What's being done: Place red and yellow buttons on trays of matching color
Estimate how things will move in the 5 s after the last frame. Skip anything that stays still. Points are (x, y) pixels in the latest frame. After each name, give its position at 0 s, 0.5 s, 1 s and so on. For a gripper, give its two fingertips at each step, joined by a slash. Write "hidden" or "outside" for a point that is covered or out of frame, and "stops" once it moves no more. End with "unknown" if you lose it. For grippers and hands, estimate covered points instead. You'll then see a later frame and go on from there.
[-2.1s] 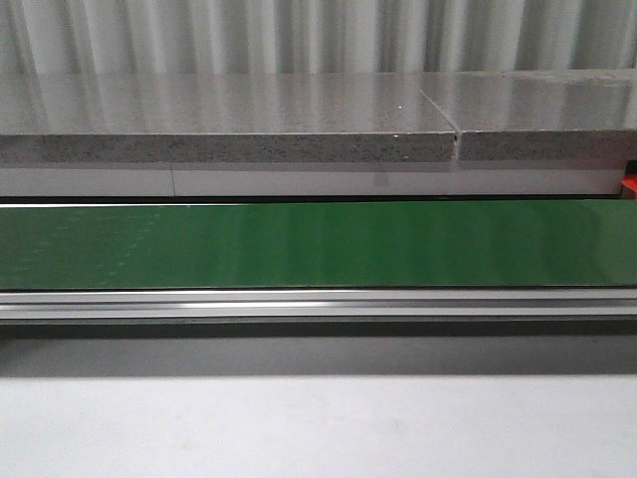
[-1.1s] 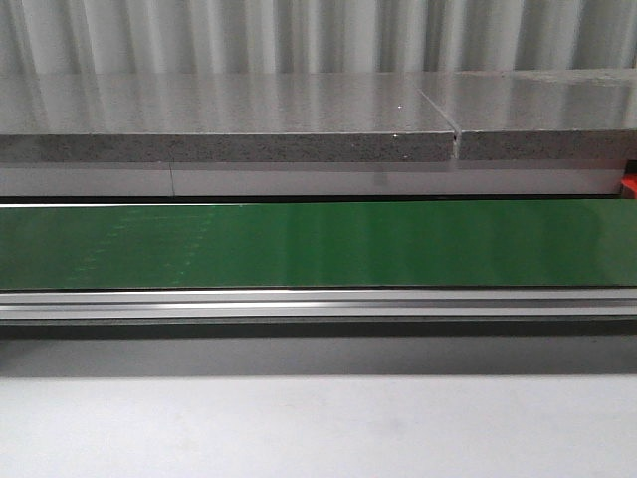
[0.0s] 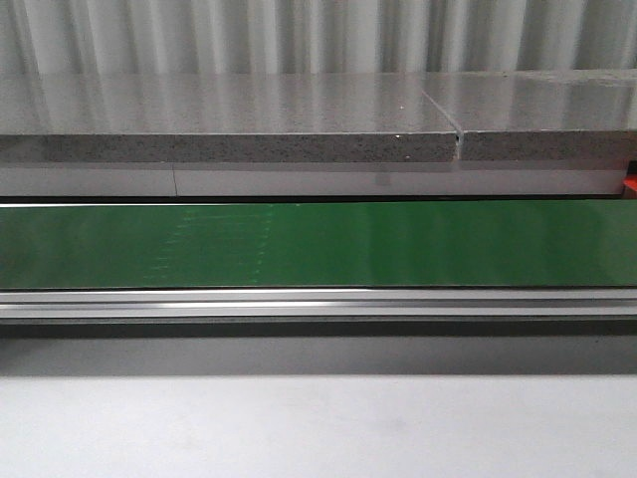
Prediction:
yellow mushroom push button: hidden hidden hidden (4, 219) (16, 218) (44, 216) (75, 216) (109, 216) (143, 215) (176, 214) (215, 214)

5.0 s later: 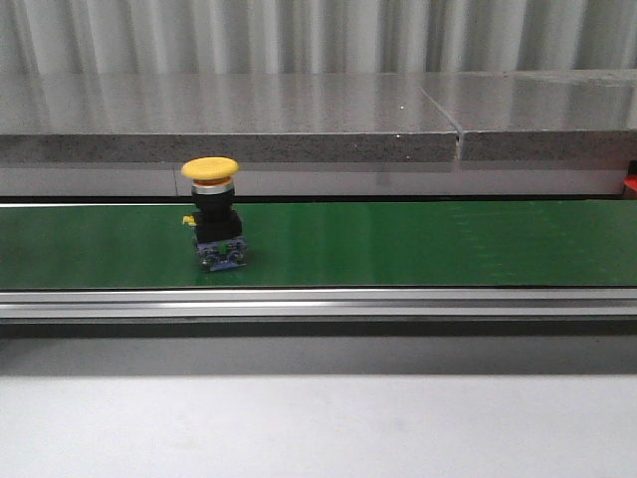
yellow mushroom push button: (215, 214) (249, 214) (281, 214) (317, 213) (350, 213) (386, 213) (423, 212) (459, 212) (494, 212) (526, 211) (543, 211)
red mushroom push button: hidden hidden hidden (2, 211) (17, 205) (45, 204) (79, 204) (112, 203) (144, 203) (174, 203) (204, 203)
robot's right gripper: outside outside outside outside outside outside outside outside (565, 77)/(631, 74) (513, 149)/(578, 146) (522, 178)/(563, 175)

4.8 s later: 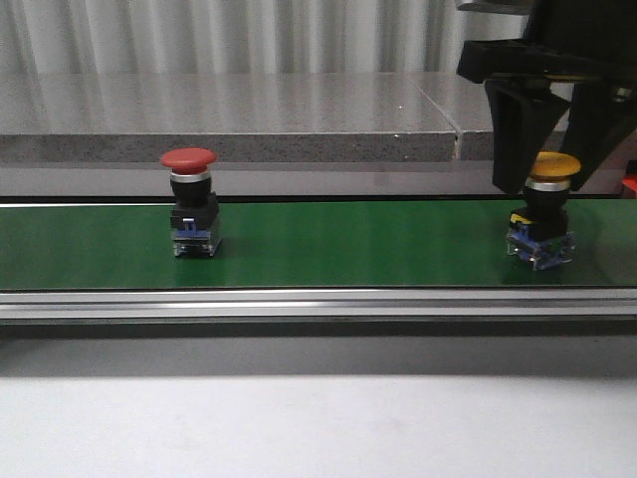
red mushroom push button: (192, 203) (223, 203) (254, 203) (289, 203) (324, 202) (358, 201) (390, 201) (422, 201) (454, 200) (488, 200) (518, 199)
robot's right gripper: (510, 177)/(564, 174) (542, 148)/(587, 149) outside outside outside outside outside outside (604, 136)/outside (511, 160)/(567, 155) (493, 184)/(530, 180)

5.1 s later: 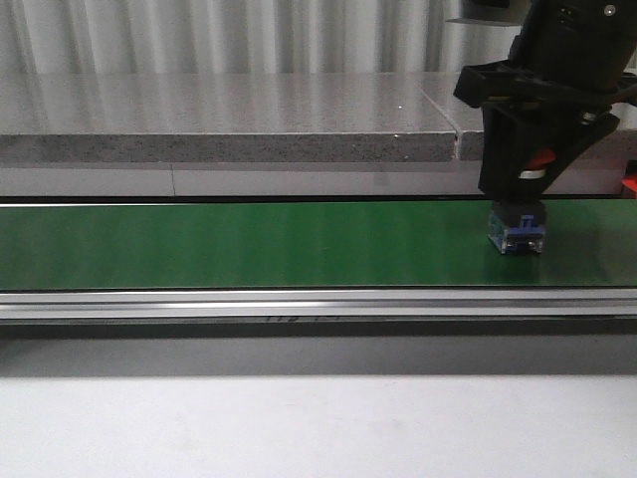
red mushroom push button: (521, 199) (592, 154) (635, 127) hidden hidden hidden hidden hidden hidden hidden hidden
robot's right gripper: (494, 185)/(528, 181) (523, 152)/(560, 152) outside outside outside outside outside outside outside outside outside

